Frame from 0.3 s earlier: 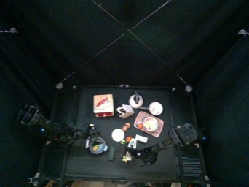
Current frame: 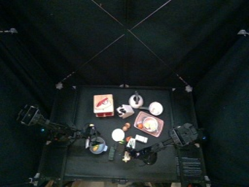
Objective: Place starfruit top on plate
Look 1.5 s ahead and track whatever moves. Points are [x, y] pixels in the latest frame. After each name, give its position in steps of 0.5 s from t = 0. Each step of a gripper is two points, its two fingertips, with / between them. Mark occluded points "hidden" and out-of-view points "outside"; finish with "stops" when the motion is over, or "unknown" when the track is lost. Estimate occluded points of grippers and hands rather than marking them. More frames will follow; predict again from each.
green starfruit top: [122, 142] [121, 133] stops
robot's right gripper: [121, 148]/[123, 142] [118, 139]/[121, 133] [117, 137]/[120, 132] [116, 138]/[120, 130]

